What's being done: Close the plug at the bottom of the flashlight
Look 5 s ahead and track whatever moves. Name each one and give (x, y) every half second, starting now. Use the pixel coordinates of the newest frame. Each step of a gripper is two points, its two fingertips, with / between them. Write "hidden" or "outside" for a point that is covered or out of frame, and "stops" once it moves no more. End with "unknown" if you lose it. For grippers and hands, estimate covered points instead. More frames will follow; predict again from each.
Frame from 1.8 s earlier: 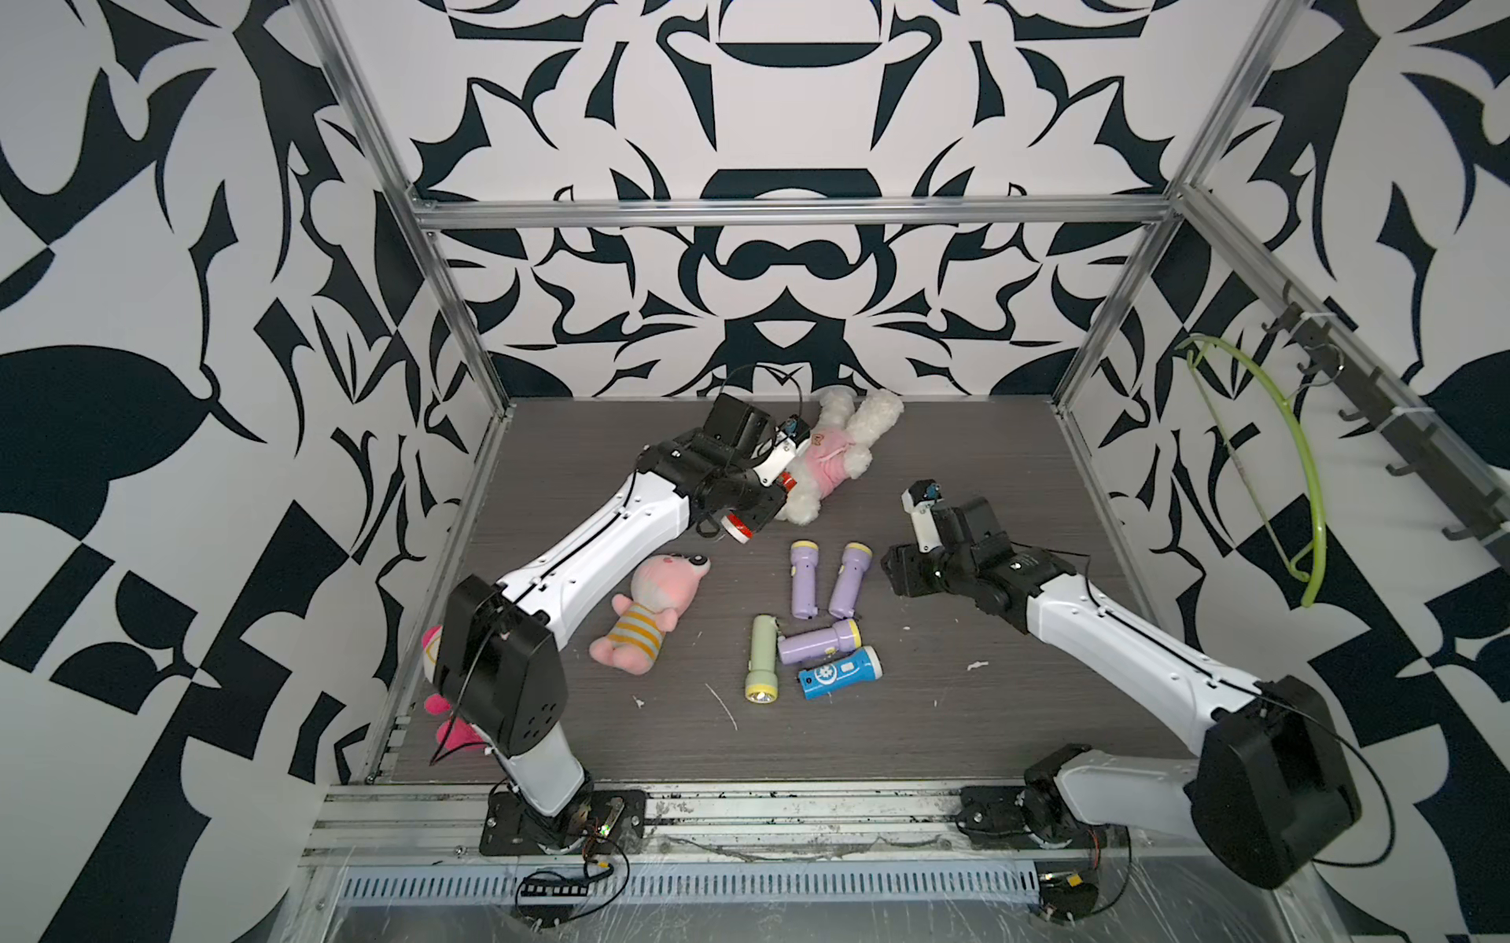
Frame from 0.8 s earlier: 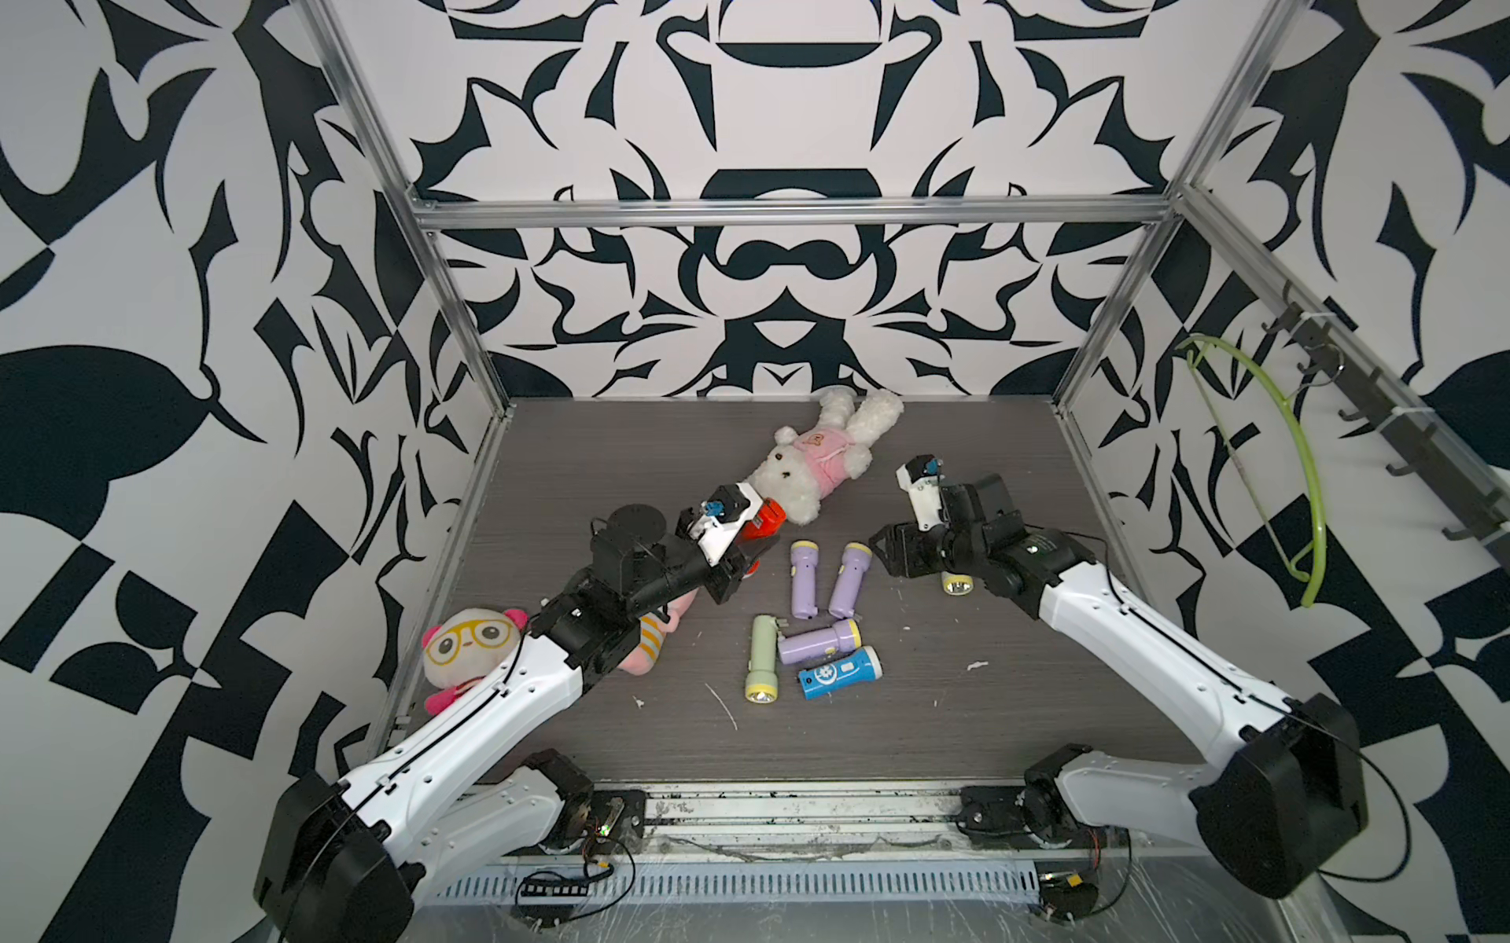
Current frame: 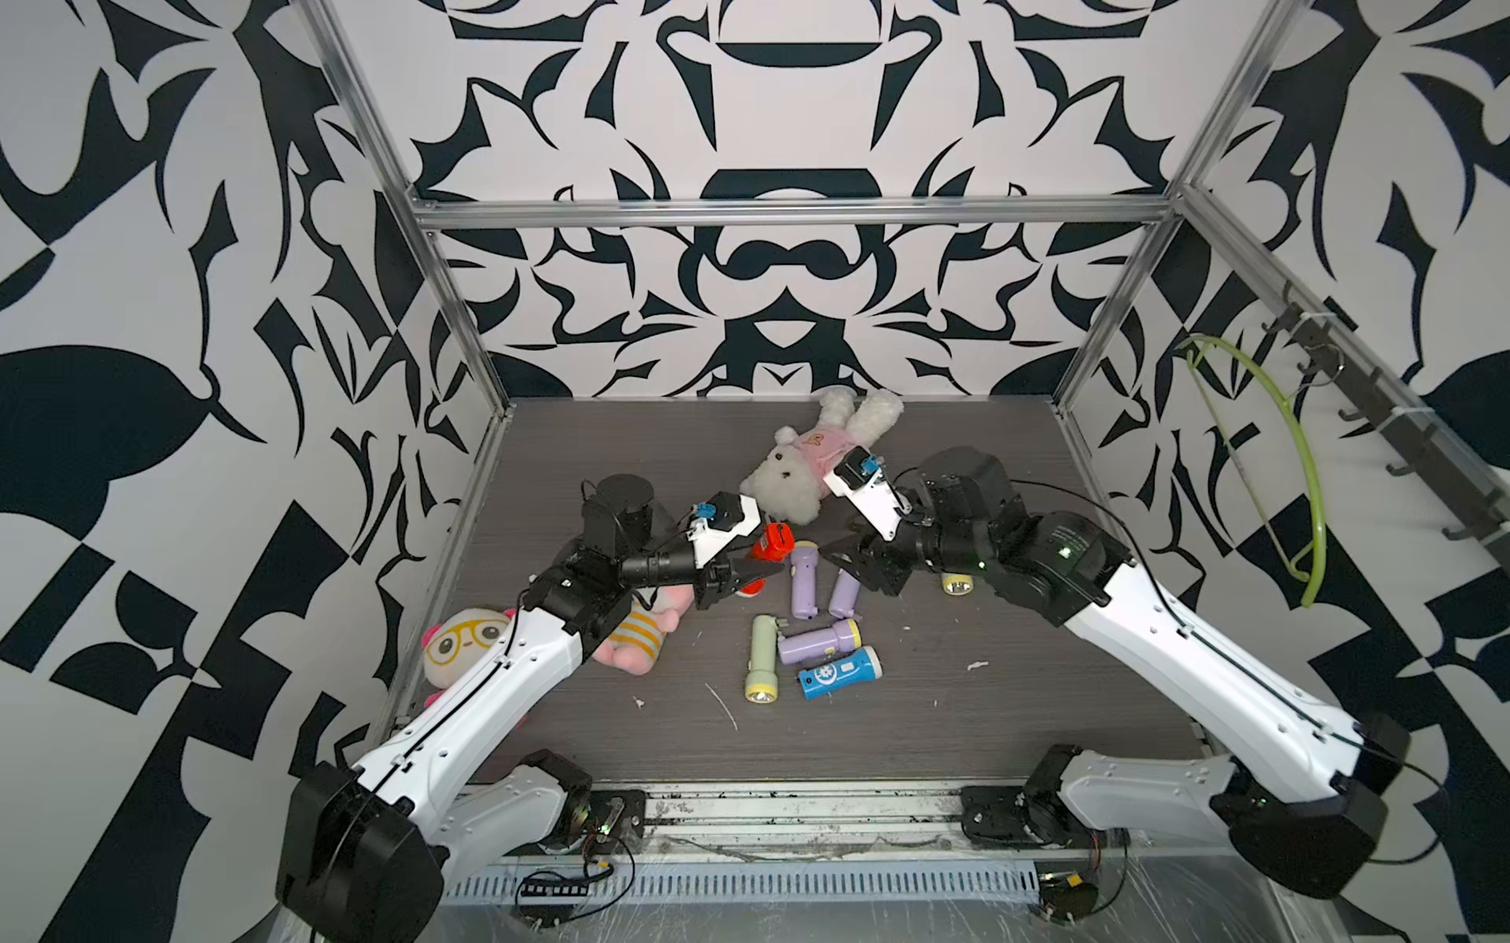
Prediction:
right gripper: (823, 549)/(845, 573) (811, 547)/(831, 568) (790, 547)/(809, 563) (781, 552)/(795, 571) (774, 552)/(786, 571) (769, 552)/(779, 568) (769, 552)/(779, 568) (769, 552)/(779, 568) (776, 549)/(786, 565) stops

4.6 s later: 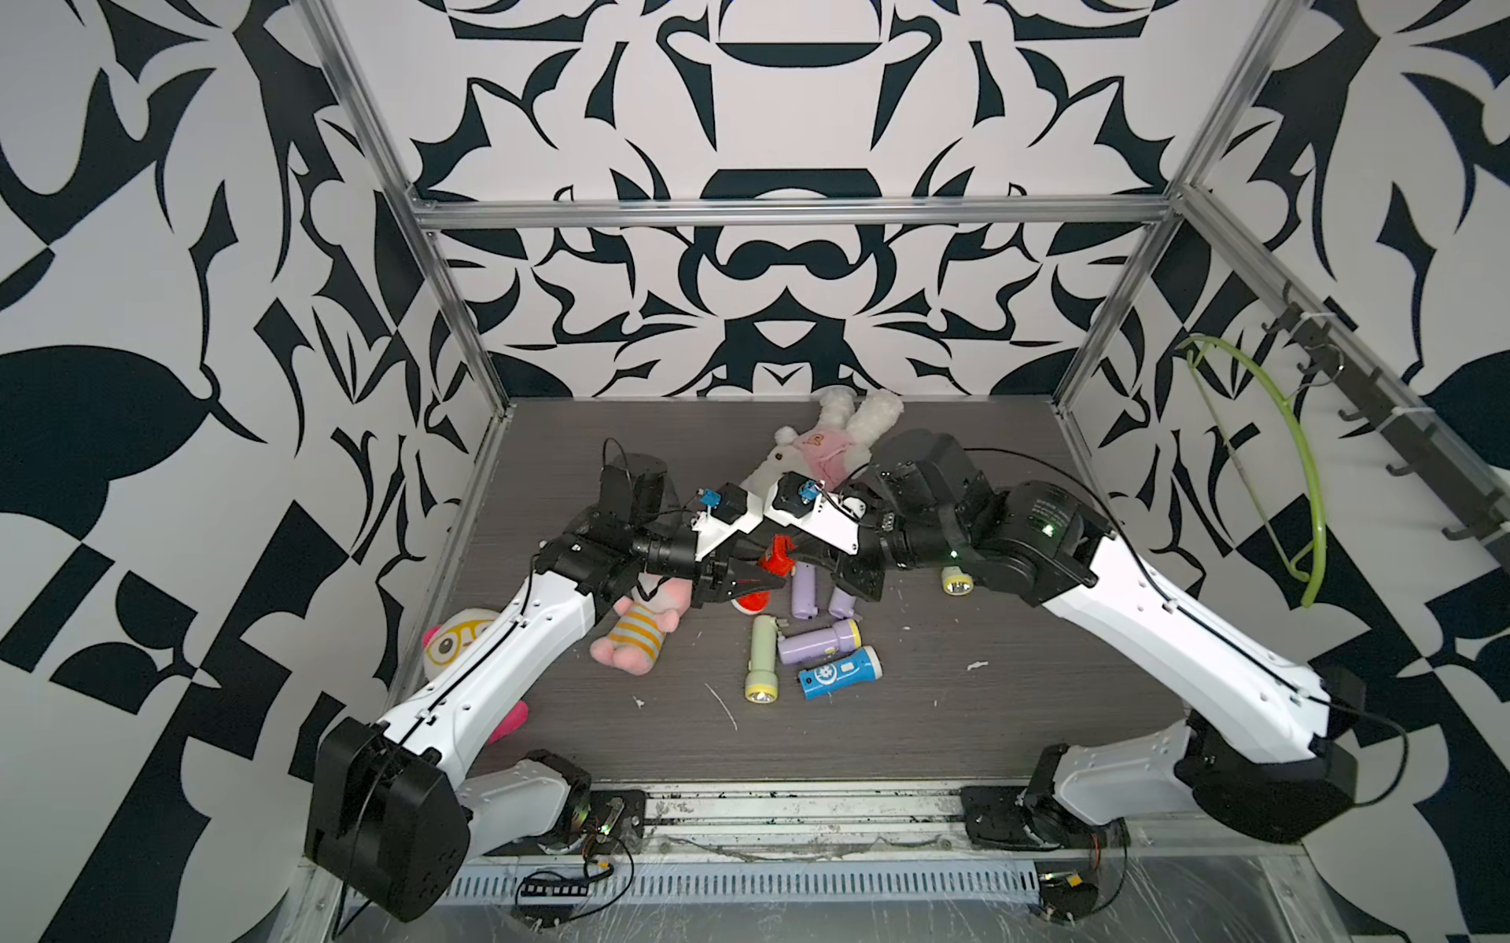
red flashlight: (767, 573) (765, 573) (764, 572) (769, 560) (778, 541) (783, 533) (785, 529) (791, 519) (796, 509) (821, 512) (859, 525)
left gripper: (776, 566)/(783, 582) (776, 566)/(783, 582) (775, 565)/(782, 581) (779, 552)/(786, 570) (787, 532)/(795, 551) (792, 522)/(799, 541) (795, 517)/(802, 536) (799, 507)/(806, 526) (804, 495)/(811, 514) (812, 480)/(821, 517) (817, 465)/(830, 520)
right gripper: (788, 545)/(797, 559) (778, 546)/(786, 562) (774, 547)/(781, 563) (779, 541)/(781, 562) (787, 531)/(781, 559) (801, 500)/(792, 528) (798, 487)/(791, 513) (797, 478)/(792, 506) (797, 472)/(795, 501) (814, 476)/(819, 502) (845, 491)/(859, 510)

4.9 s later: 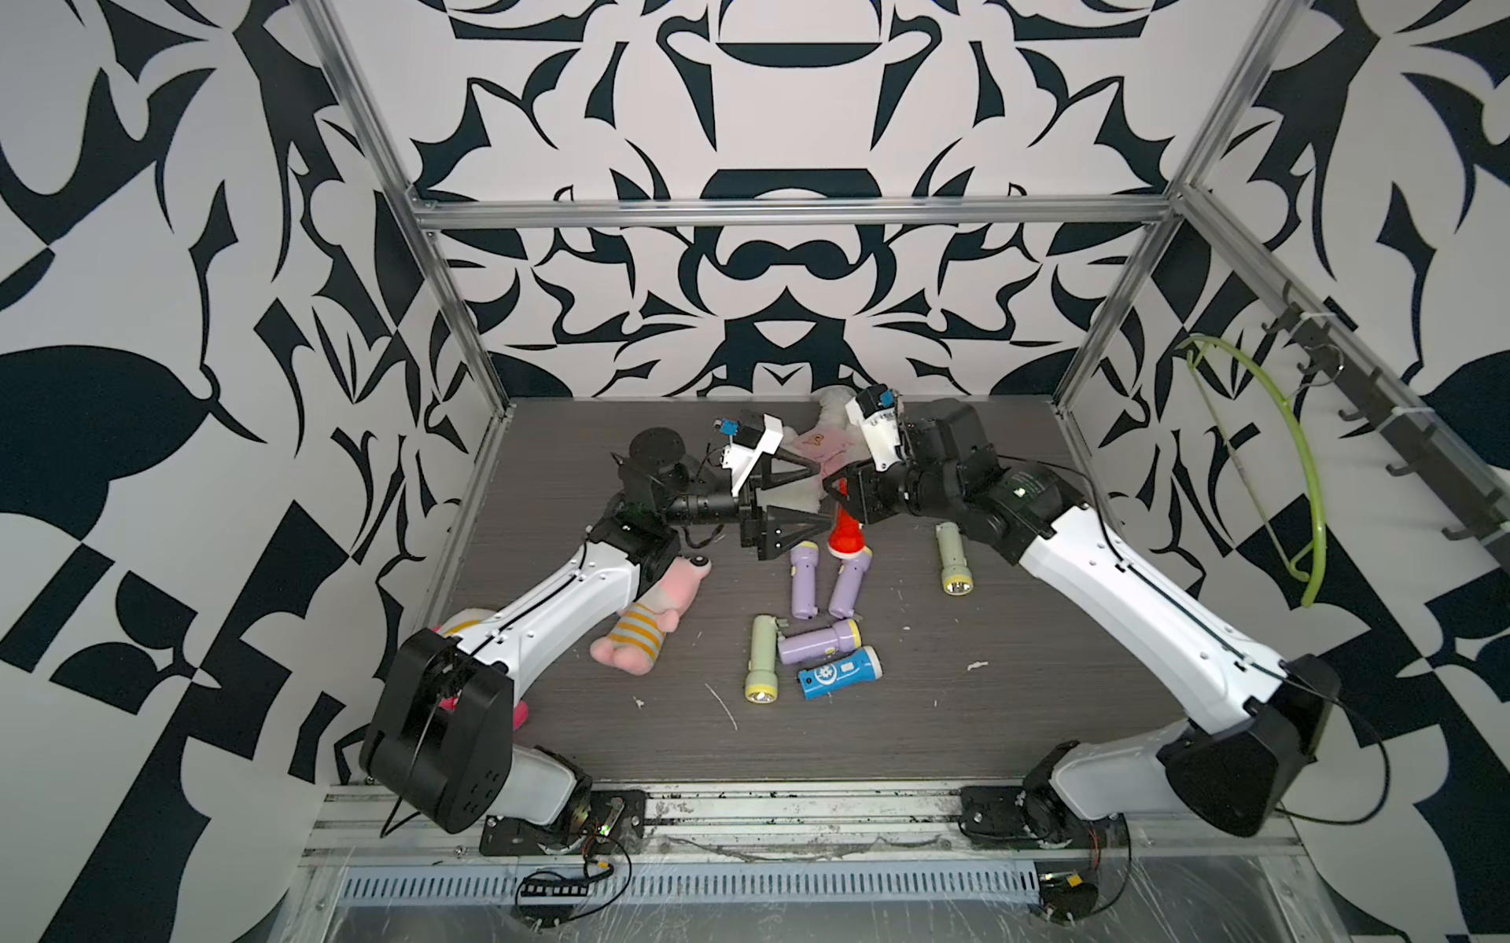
red flashlight: (845, 516) (915, 561) (921, 567) (933, 559) (934, 554) (934, 554) (934, 554) (934, 554) (934, 554) (934, 554) hidden
pale green flashlight: (953, 559) (953, 559) (953, 559) (967, 559) (989, 557) (989, 556) (988, 555) (991, 554) hidden (991, 554) hidden
left gripper: (819, 467)/(830, 523) (809, 457)/(828, 505) (813, 475)/(826, 493) (814, 479)/(824, 490) (814, 479)/(823, 490) (812, 480)/(822, 490) (800, 492)/(808, 501) (781, 508)/(788, 516) (765, 515)/(772, 524) (749, 520)/(756, 529) (744, 557)/(761, 564)
right gripper: (830, 481)/(842, 505) (901, 530)/(925, 533) (905, 540)/(931, 541) (916, 535)/(944, 534) (910, 529)/(954, 529) (916, 519)/(962, 520) (887, 537)/(928, 537) (834, 572)/(869, 567) (799, 587)/(833, 582) (783, 599)/(816, 588) (811, 594)/(837, 593)

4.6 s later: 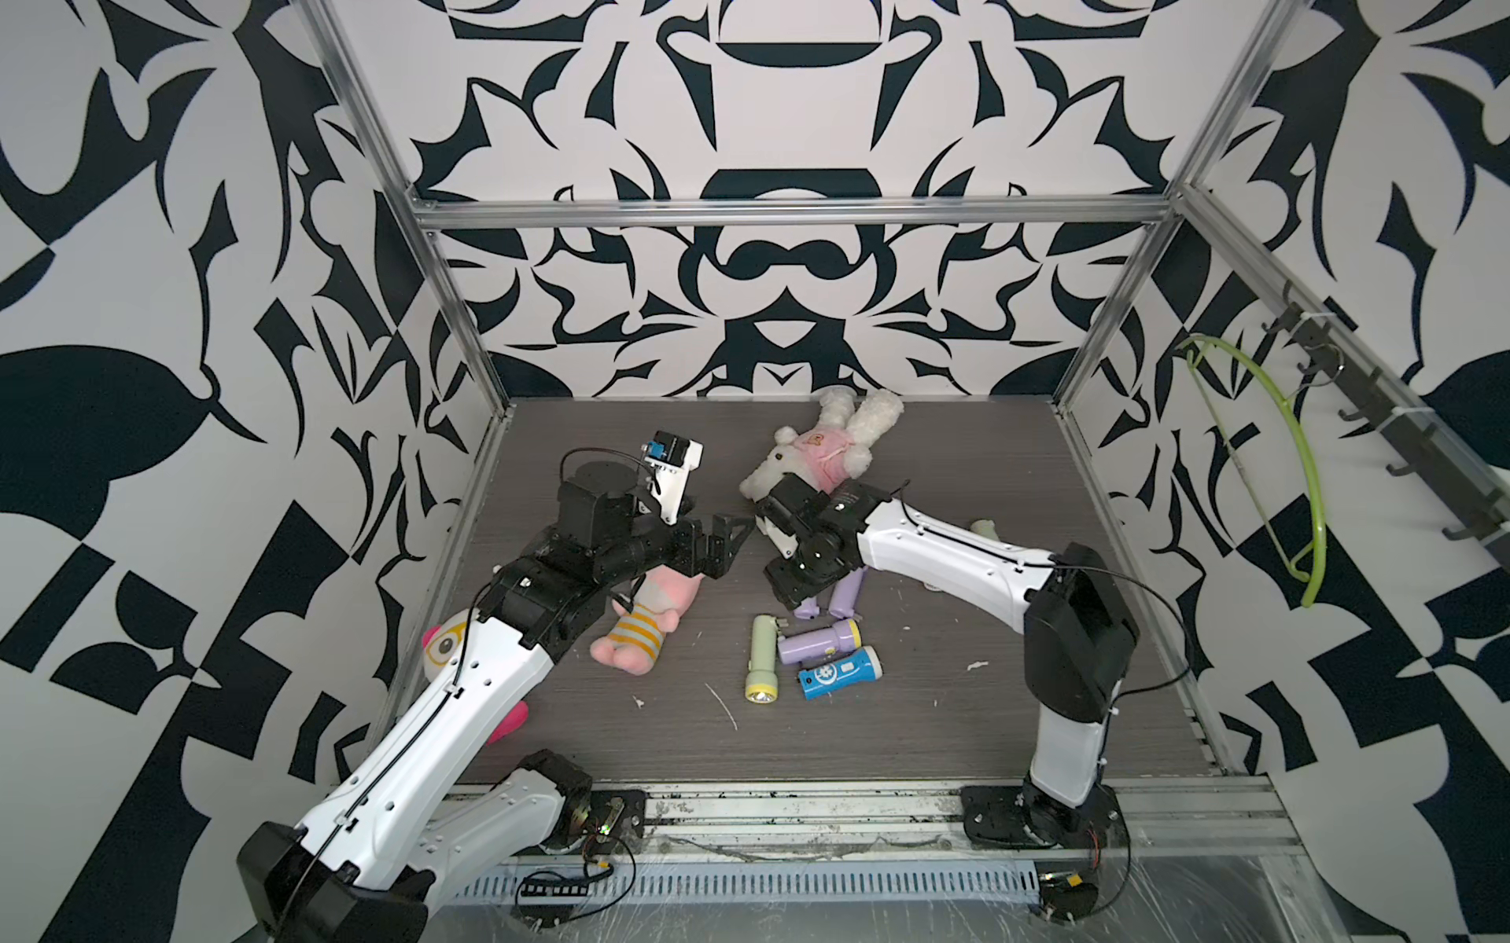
pale green flashlight: (762, 658) (762, 658) (762, 658) (762, 658) (760, 658) (756, 654) (748, 618) (763, 590) (779, 564) (786, 551) (786, 547)
left gripper: (746, 521)/(753, 530) (744, 566)/(763, 573) (742, 611)/(773, 615) (741, 655)/(783, 658) (743, 653)/(777, 658) (741, 649)/(773, 656) (734, 618)/(765, 625) (755, 585)/(782, 592) (777, 554)/(800, 562) (786, 540)/(809, 549) (783, 539)/(807, 548)
right gripper: (781, 601)/(814, 589) (818, 593)/(843, 594) (855, 584)/(872, 599) (892, 575)/(901, 604) (892, 575)/(901, 604) (894, 573)/(903, 602) (894, 571)/(904, 599) (856, 593)/(878, 627) (816, 611)/(851, 649) (785, 600)/(828, 642) (772, 586)/(812, 629)

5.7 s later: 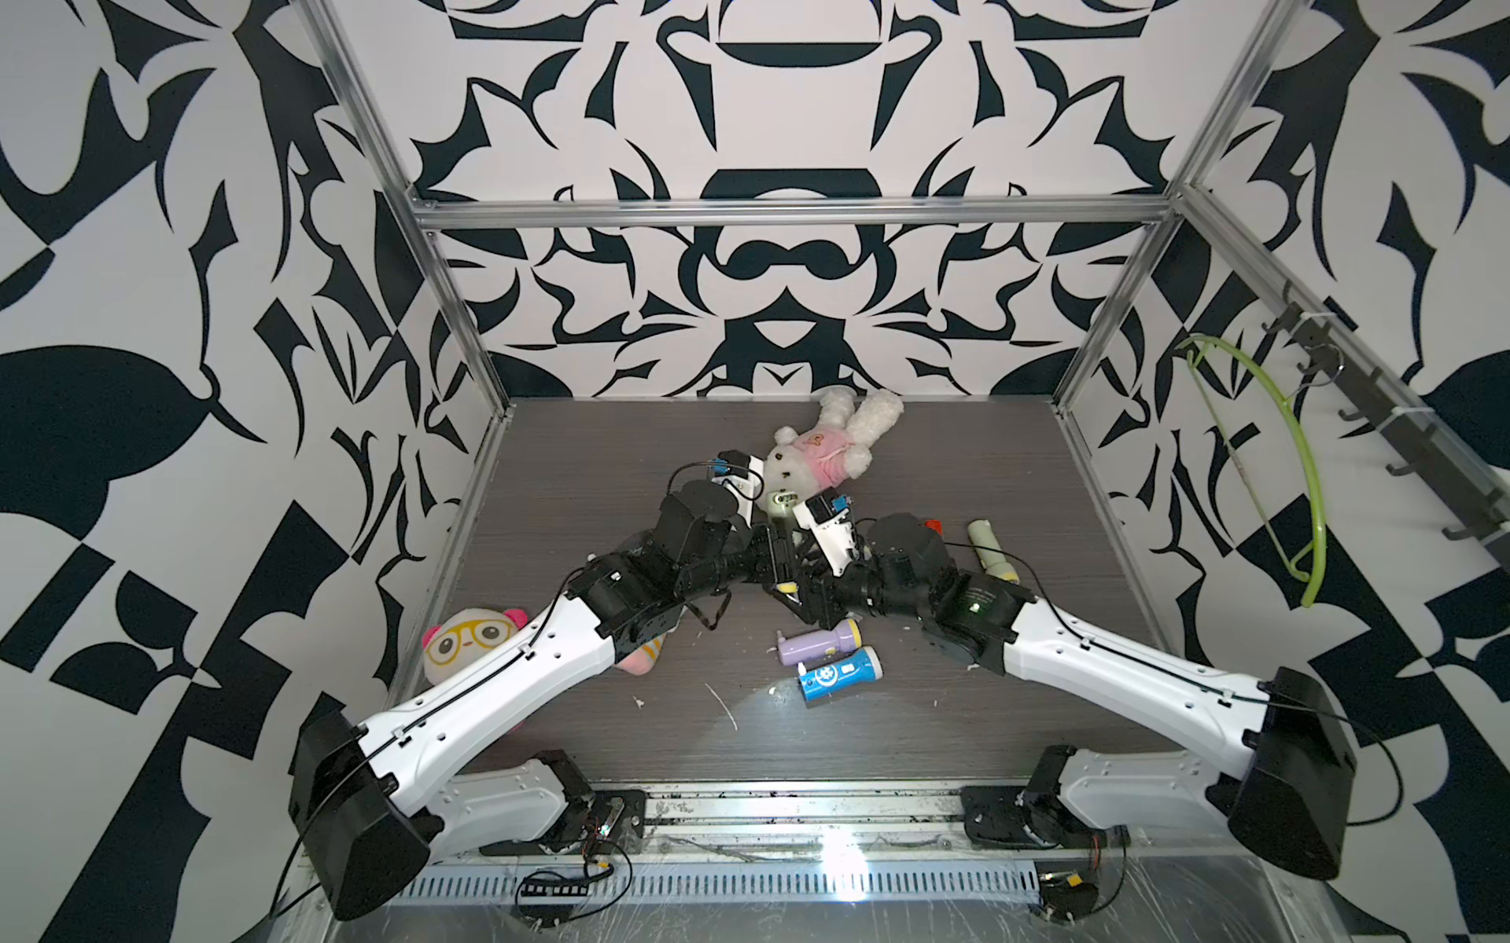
pale green flashlight: (786, 545) (785, 553) (802, 533) (809, 510) (804, 523) (805, 530) (807, 524) (823, 529) (830, 563) (825, 571) (816, 568)
left gripper: (779, 538)/(802, 547) (776, 529)/(799, 545) (774, 535)/(790, 549) (779, 528)/(796, 542) (789, 488)/(804, 499) (802, 468)/(816, 477) (803, 463)/(815, 472) (821, 482)/(826, 494) (836, 516)/(838, 530) (835, 517)/(837, 536) (825, 511)/(826, 539)
right gripper: (769, 578)/(805, 620) (782, 581)/(775, 602) (795, 566)/(795, 585) (804, 543)/(802, 563) (799, 554)/(797, 574) (795, 557)/(805, 576) (795, 552)/(814, 569) (818, 543)/(824, 562) (829, 565)/(824, 588) (820, 563)/(816, 588) (801, 556)/(803, 585)

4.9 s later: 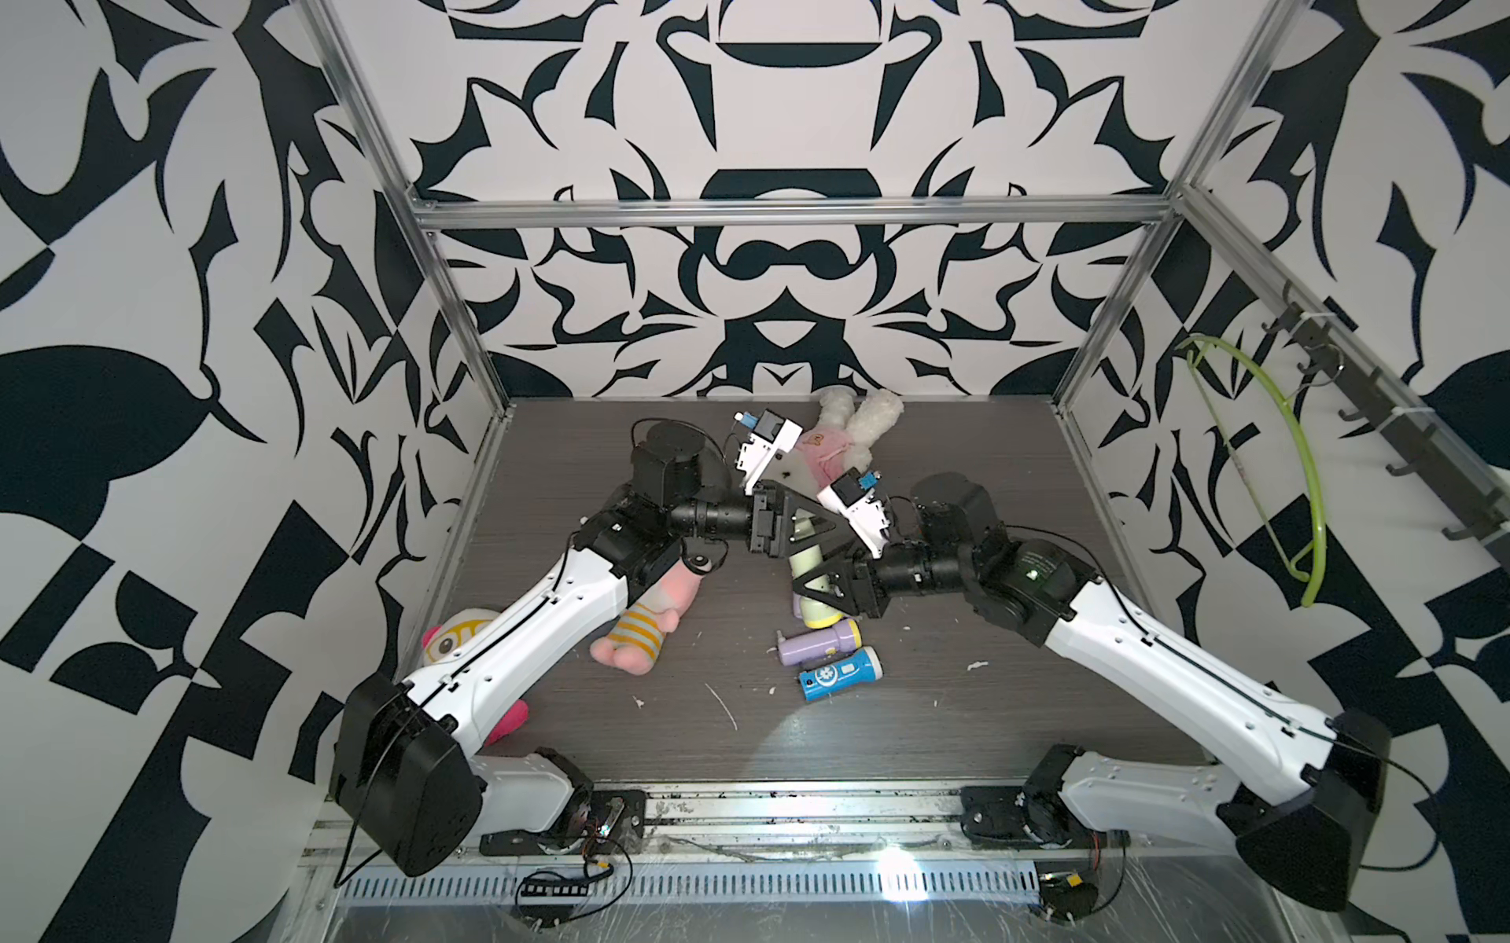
pale green flashlight: (812, 573) (828, 555) (835, 547) (830, 552) (824, 558) (804, 568) (800, 575) (800, 573) (800, 577) stops
left gripper: (828, 507)/(828, 538) (818, 522)/(821, 542) (815, 526)/(819, 542) (822, 516)/(825, 537) (829, 507)/(832, 532) (814, 528)/(816, 542) (814, 544)/(816, 558) stops
right gripper: (797, 556)/(795, 589) (812, 553)/(825, 573) (817, 553)/(838, 567) (807, 555)/(828, 576) (797, 558)/(818, 585) (825, 556)/(828, 578) (831, 570)/(835, 582) (820, 590)/(825, 602) stops

